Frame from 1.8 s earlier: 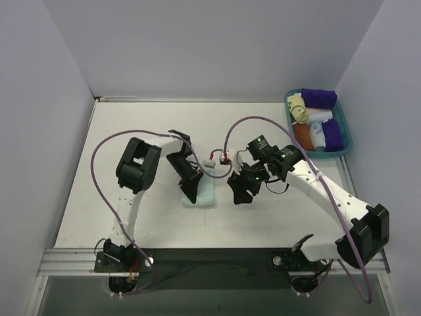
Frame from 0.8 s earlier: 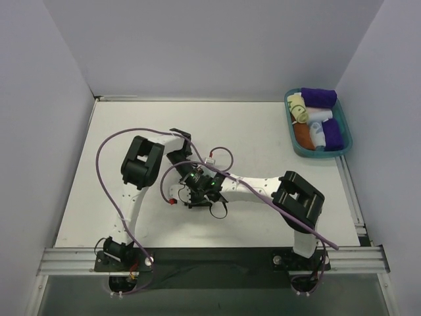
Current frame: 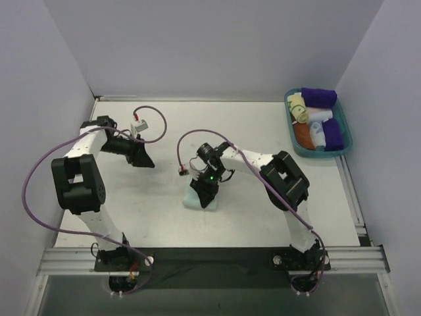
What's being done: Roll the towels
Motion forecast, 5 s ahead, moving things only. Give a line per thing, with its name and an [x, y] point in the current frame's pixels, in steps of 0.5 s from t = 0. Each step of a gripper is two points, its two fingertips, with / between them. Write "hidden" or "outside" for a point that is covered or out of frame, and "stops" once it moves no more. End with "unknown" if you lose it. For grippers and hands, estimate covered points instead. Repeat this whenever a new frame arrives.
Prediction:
mint green towel: [201, 194] [201, 198] [202, 199] [201, 195] [201, 193] [200, 192] [200, 191] [201, 190] [200, 196] [201, 201] [201, 202]
robot's left gripper: [153, 162]/[155, 165] [178, 193]/[177, 209] [196, 203]/[191, 215] [195, 205]/[194, 208] [195, 200]/[194, 202] [197, 194]/[197, 195] [197, 194]/[197, 195] [195, 192]/[194, 193] [164, 174]/[166, 179] [173, 192]/[172, 209] [198, 200]/[193, 215]
robot's right gripper: [203, 207]/[203, 205] [202, 210]/[203, 209] [203, 210]/[204, 210] [208, 194]/[213, 191] [234, 169]/[239, 165] [226, 206]/[230, 192] [210, 203]/[210, 190] [208, 197]/[208, 193] [207, 206]/[207, 204] [205, 208]/[206, 208] [207, 208]/[208, 208]

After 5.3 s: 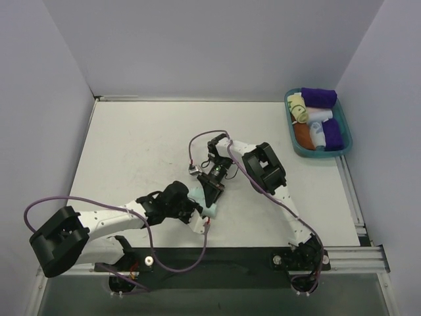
mint green towel: [201, 202] [203, 204] [203, 202] [206, 194] stops
robot's left gripper: [197, 205]/[196, 208] [197, 212]/[195, 215] [201, 197]/[200, 199] [204, 190]/[203, 190] [204, 190]/[203, 190] [203, 189]/[203, 190] [185, 183]/[186, 183] [153, 176]/[156, 176] [171, 190]/[171, 208] [195, 182]/[192, 198] [198, 187]/[196, 194]
robot's right gripper: [207, 208]/[209, 208] [214, 181]/[218, 177] [244, 176]/[249, 168] [235, 200]/[238, 186] [212, 204]/[211, 189] [212, 195]/[211, 189] [213, 200]/[213, 194] [212, 198]/[213, 193] stops

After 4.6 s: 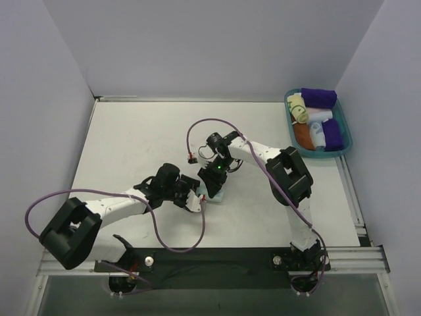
mint green towel: [207, 192] [207, 192] [208, 191] [211, 190] [214, 189] [256, 161] [318, 121] [327, 120] [318, 129] [304, 130] [303, 132]
robot's left gripper: [197, 182]/[194, 197] [198, 188]/[196, 194] [198, 189]/[196, 194] [199, 188]/[197, 194] [194, 187]/[191, 200] [185, 172]/[189, 195] [181, 168]/[191, 183] [180, 169]/[190, 182] stops
robot's right gripper: [210, 197]/[212, 193] [211, 197]/[214, 191] [215, 190]/[219, 179] [211, 199]/[217, 190] [212, 198]/[215, 195] [247, 162]/[251, 160] [321, 126]/[326, 127] [327, 125]/[333, 126] [317, 135]/[322, 136] [303, 135]/[308, 137] [302, 141]/[307, 142]

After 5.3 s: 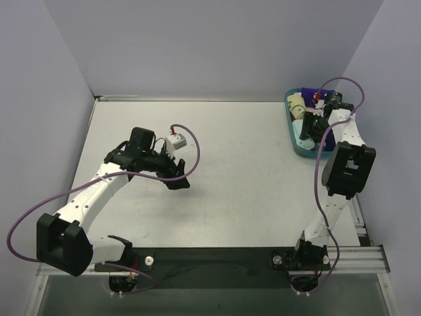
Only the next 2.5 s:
robot's left gripper: [180, 172]/[190, 185] [180, 172]/[190, 185] [180, 173]/[190, 185] [177, 171]/[187, 182] [158, 160]/[173, 166] [147, 182]/[163, 190]
robot's right gripper: [299, 141]/[309, 143] [298, 139]/[314, 142] [298, 133]/[317, 137] [295, 129]/[317, 133] [285, 149]/[309, 148] [271, 192]/[293, 187]

